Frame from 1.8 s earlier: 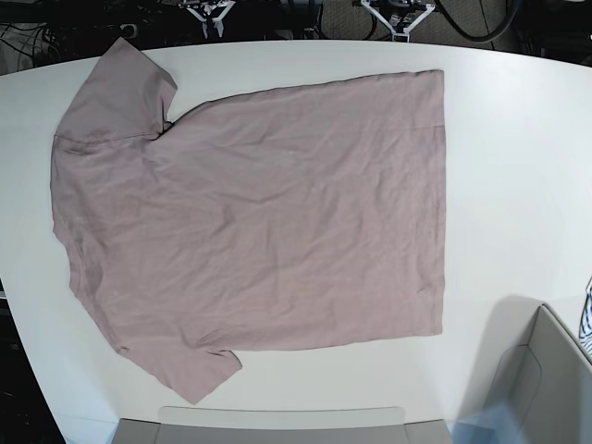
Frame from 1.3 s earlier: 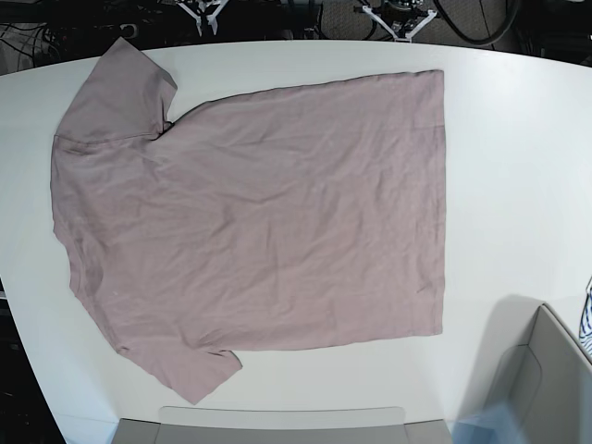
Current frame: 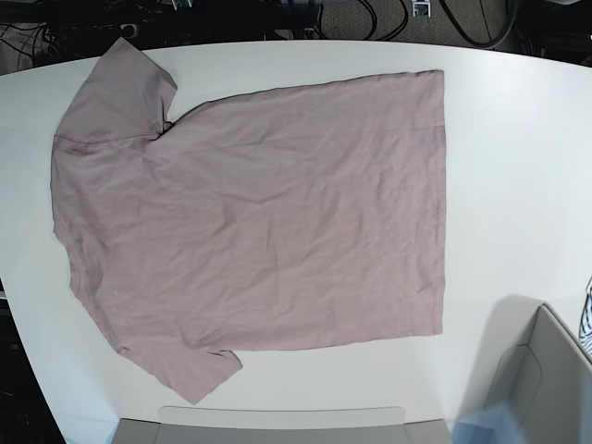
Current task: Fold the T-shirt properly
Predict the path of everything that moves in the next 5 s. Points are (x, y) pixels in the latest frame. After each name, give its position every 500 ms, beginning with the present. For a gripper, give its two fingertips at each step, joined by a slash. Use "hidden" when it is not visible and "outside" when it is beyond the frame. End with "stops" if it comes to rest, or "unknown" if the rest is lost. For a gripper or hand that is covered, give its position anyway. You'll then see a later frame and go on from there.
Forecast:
dusty pink T-shirt: (252, 216) (252, 216) (252, 216) (252, 216) (252, 216) (252, 216) (252, 216) (252, 216) (252, 216) (254, 212) (258, 204)
robot's left gripper: outside outside (490, 11)/(490, 11) (497, 110)/(497, 110) (457, 124)/(450, 124) (458, 125)/(452, 125) (458, 126)/(452, 125) (461, 129)/(443, 134) (461, 94)/(446, 99) (444, 82)/(430, 87) (416, 76)/(410, 78)
robot's right gripper: outside outside outside (140, 86)/(140, 86) (69, 126)/(57, 120) (81, 87)/(73, 79) (103, 102)/(96, 94) (121, 96)/(115, 89) (121, 96)/(115, 89) (119, 97)/(112, 90) (116, 96)/(113, 92)

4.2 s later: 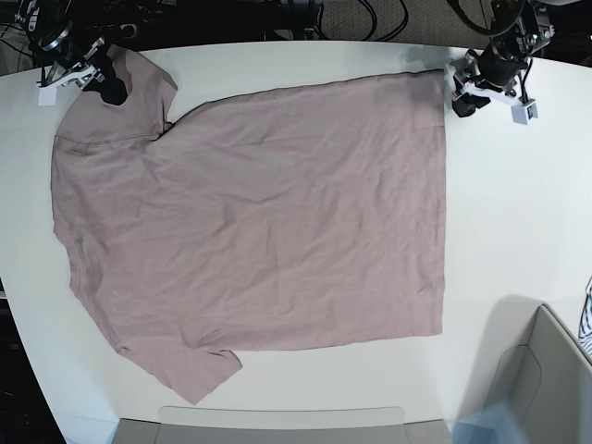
dusty pink T-shirt: (252, 216) (256, 209) (260, 201) (263, 198) (267, 211) (270, 224) (272, 235) (272, 240) (272, 246) (271, 250) (270, 251)
robot's left gripper: (462, 87)/(449, 93) (426, 82)/(412, 85) (413, 76)/(412, 77) (454, 66)/(453, 66) (457, 106)/(456, 106) (464, 158)/(463, 158) (470, 177)/(469, 178) (472, 202)/(472, 202) (466, 220)/(465, 221) (458, 224)/(457, 224) (468, 234)/(459, 239)
robot's right gripper: (120, 97)/(114, 90) (119, 97)/(112, 90) (110, 94)/(109, 94) (108, 86)/(107, 86) (96, 126)/(96, 125) (123, 158)/(122, 158) (116, 195)/(115, 195) (111, 220)/(110, 220) (118, 238)/(117, 238) (119, 252)/(119, 252) (114, 272)/(98, 271)

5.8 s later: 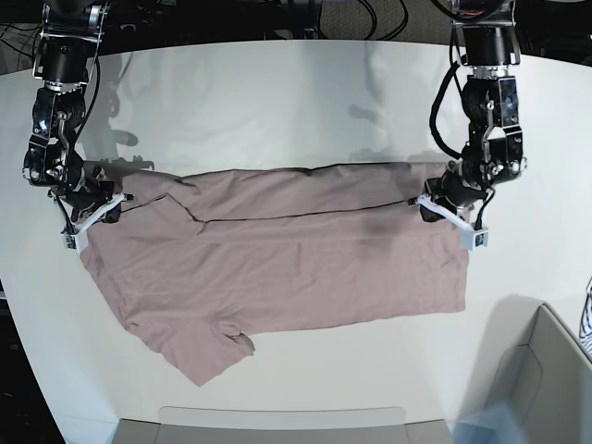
dusty pink T-shirt: (270, 251) (275, 220) (280, 189) (286, 168) (292, 161) (299, 154) (302, 150) stops
robot's left gripper: (420, 210)/(420, 210) (427, 152)/(426, 153) (443, 97)/(442, 97) (461, 77)/(461, 77) (465, 103)/(465, 103) (488, 140)/(488, 140) (489, 150)/(489, 150) (490, 159)/(489, 159) (489, 159)/(489, 159) (500, 191)/(489, 194) (513, 209)/(500, 211)
robot's right gripper: (116, 219)/(115, 219) (131, 189)/(131, 189) (121, 138)/(121, 138) (125, 109)/(125, 109) (95, 149)/(95, 149) (124, 251)/(124, 251) (138, 203)/(138, 203) (147, 281)/(126, 286) (169, 271)/(151, 272) (201, 263)/(183, 267) (201, 261)/(182, 265)

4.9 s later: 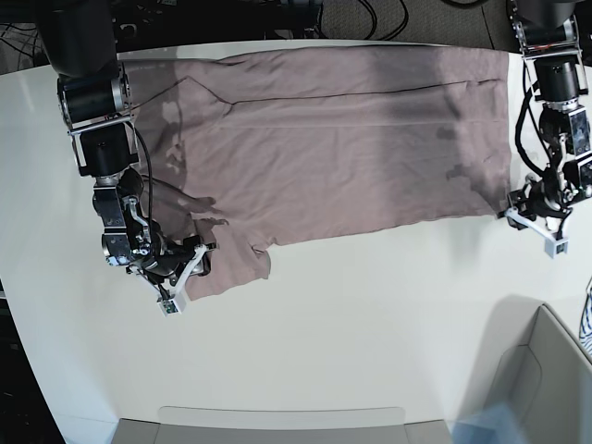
dusty pink T-shirt: (302, 149) (302, 149) (301, 149) (300, 161) (301, 172) (302, 162) (302, 148) (303, 139) (301, 136) stops
robot's left gripper: (516, 211)/(503, 213) (515, 188)/(503, 190) (492, 191)/(481, 194) (487, 210)/(486, 210) (492, 226)/(491, 226) (504, 207)/(503, 208) (497, 181)/(497, 181) (507, 161)/(506, 161) (501, 137)/(501, 138) (501, 116)/(494, 116) (487, 122)/(470, 116)
robot's right gripper: (201, 261)/(182, 265) (198, 260)/(180, 264) (199, 260)/(180, 264) (192, 276)/(191, 277) (182, 312)/(181, 312) (174, 285)/(173, 286) (159, 252)/(158, 252) (150, 203)/(149, 203) (146, 153)/(144, 153) (148, 136)/(147, 137) (148, 137)/(147, 137)

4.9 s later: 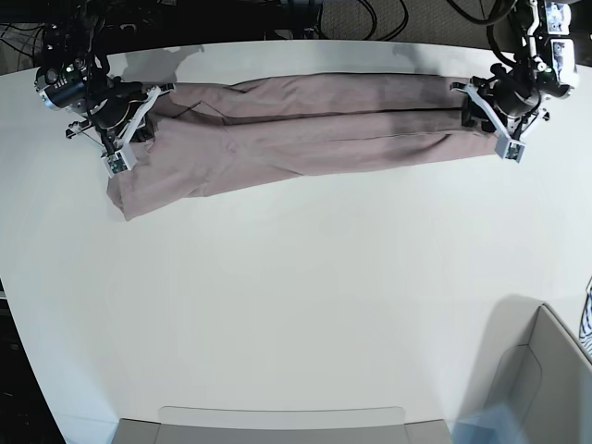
dusty pink T-shirt: (299, 133) (299, 133) (299, 134) (297, 135) (298, 136) (307, 135) (307, 135) (293, 135) (272, 136) (262, 137) (260, 137)
robot's left gripper: (480, 120)/(464, 114) (533, 133)/(516, 132) (518, 112)/(503, 109) (495, 121)/(482, 118) (485, 120)/(483, 119) (524, 126)/(521, 126) (519, 129)/(517, 129) (482, 131)/(479, 130) (370, 124)/(367, 123) (338, 129)/(335, 128) (327, 128)/(324, 126)
robot's right gripper: (148, 136)/(147, 137) (147, 141)/(146, 142) (154, 139)/(152, 140) (151, 139)/(150, 140) (150, 140)/(149, 140) (152, 144)/(150, 144) (151, 142)/(150, 143) (152, 141)/(151, 142) (156, 141)/(155, 142) (166, 138)/(165, 139) (166, 138)/(165, 138)

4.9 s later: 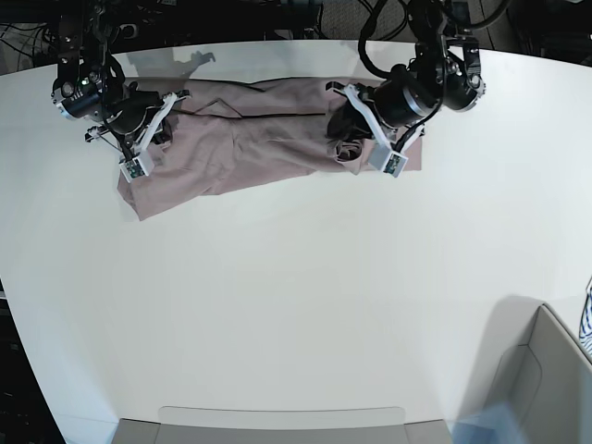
dusty pink T-shirt: (260, 137) (259, 137) (259, 137) (259, 137) (259, 136) (260, 135) (256, 138) (247, 147) (237, 156) (244, 156) (263, 152)
robot's left gripper: (331, 129)/(328, 127) (328, 127)/(316, 120) (334, 131)/(332, 130) (334, 122)/(331, 121) (335, 121)/(332, 120) (338, 121)/(336, 120) (338, 121)/(336, 120) (335, 133)/(333, 132) (408, 137)/(405, 136) (405, 127)/(402, 127) (405, 127)/(402, 126)
robot's right gripper: (166, 138)/(165, 138) (165, 137)/(164, 137) (164, 138)/(163, 138) (167, 131)/(145, 139) (100, 154)/(84, 156) (131, 154)/(117, 154) (177, 151)/(167, 152) (116, 178)/(112, 178) (162, 190)/(157, 191) (254, 175)/(250, 177) (310, 142)/(293, 160)

